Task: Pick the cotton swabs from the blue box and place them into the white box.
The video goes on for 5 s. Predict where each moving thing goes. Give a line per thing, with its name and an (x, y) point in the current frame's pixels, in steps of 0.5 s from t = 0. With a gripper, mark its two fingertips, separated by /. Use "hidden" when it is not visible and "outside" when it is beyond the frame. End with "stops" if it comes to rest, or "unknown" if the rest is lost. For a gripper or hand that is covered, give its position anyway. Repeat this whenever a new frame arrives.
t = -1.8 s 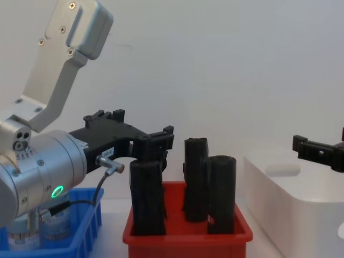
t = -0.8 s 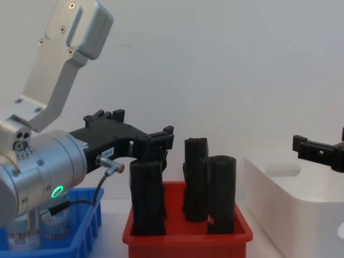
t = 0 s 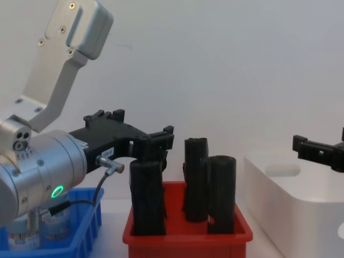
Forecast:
right gripper: (296, 144)/(343, 134) (296, 144)/(343, 134) (296, 144)/(343, 134) (294, 144)/(342, 135) (281, 154)/(327, 143) (259, 158)/(302, 149) (224, 164)/(271, 155) (208, 175)/(250, 162) (195, 184)/(234, 168) (191, 188)/(225, 172) (195, 187)/(218, 174)

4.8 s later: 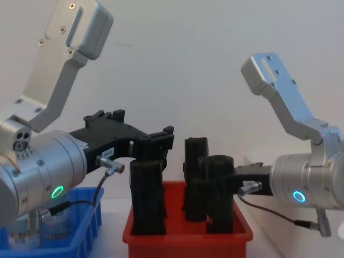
black roll of garbage bags: (219, 200) (218, 200) (215, 181) (225, 115) (270, 59) (317, 72) (328, 121) (325, 184) (320, 194) (318, 198) (318, 198)
left gripper: (170, 138)/(120, 117) (170, 138)/(120, 117) (170, 138)/(120, 117) (170, 138)/(120, 117) (170, 138)/(120, 117) (170, 138)/(120, 117) (170, 138)/(120, 117) (166, 138)/(116, 117) (148, 138)/(98, 117) (113, 145)/(61, 124) (64, 156)/(11, 135)
right gripper: (192, 188)/(220, 173) (198, 186)/(213, 175) (197, 160)/(212, 149) (209, 92)/(226, 84) (256, 34)/(273, 28) (303, 50)/(321, 44) (315, 88)/(336, 83) (309, 103)/(343, 99) (308, 107)/(343, 103) stops

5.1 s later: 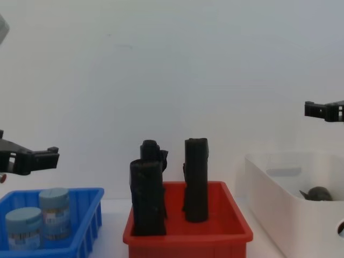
cotton swab jar with blue lid: (24, 232) (24, 232) (24, 232) (24, 232) (24, 232) (25, 232) (24, 231) (23, 231) (21, 231) (23, 224) (36, 187)
left gripper: (55, 158)/(1, 137) (71, 167)/(19, 152) (64, 184)/(14, 173) (58, 201)/(10, 190) (51, 213)/(3, 200) (46, 224)/(0, 213) (45, 227)/(3, 216) (44, 229)/(6, 217) (42, 229)/(9, 218) (43, 220)/(14, 211) (56, 180)/(27, 173)

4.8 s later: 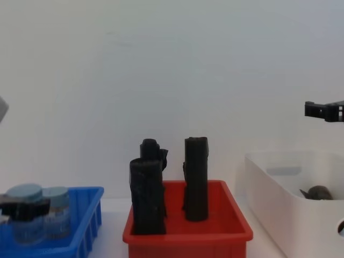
cotton swab jar with blue lid: (27, 214) (50, 146) (73, 78) (100, 40) (124, 35) (129, 41) (130, 48) (131, 55) (142, 60) (153, 66) (164, 71)
left gripper: (47, 207)/(18, 199) (70, 140)/(40, 133) (93, 72)/(63, 66) (120, 35)/(90, 29) (144, 30)/(113, 24) (150, 35)/(119, 29) (151, 42)/(120, 36) (152, 49)/(121, 42) (162, 54)/(132, 48) (173, 60)/(143, 54) (184, 66)/(154, 60)
right gripper: (307, 109)/(343, 105) (292, 108)/(332, 101) (278, 107)/(319, 97) (253, 113)/(290, 98) (227, 123)/(258, 102) (209, 126)/(236, 101) (193, 127)/(217, 98) (177, 129)/(198, 95) (171, 124)/(193, 92) (165, 119)/(189, 88) (159, 114)/(185, 84)

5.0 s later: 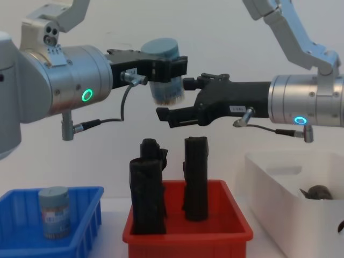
cotton swab jar with blue lid: (164, 71) (168, 73) (171, 75) (170, 75) (175, 76) (211, 87) (247, 99) (282, 111) (313, 127) (301, 151) (284, 190)
left gripper: (184, 66)/(154, 60) (188, 67)/(158, 61) (191, 68)/(161, 62) (193, 68)/(159, 61) (198, 69)/(149, 59) stops
right gripper: (159, 114)/(185, 84) (154, 110)/(179, 82) (152, 105)/(168, 87) (152, 104)/(167, 88) (156, 104)/(171, 88) (192, 112)/(208, 99) (227, 120)/(245, 110) (261, 130)/(280, 122) (290, 144)/(312, 139) (287, 140)/(317, 135) (283, 137)/(324, 132)

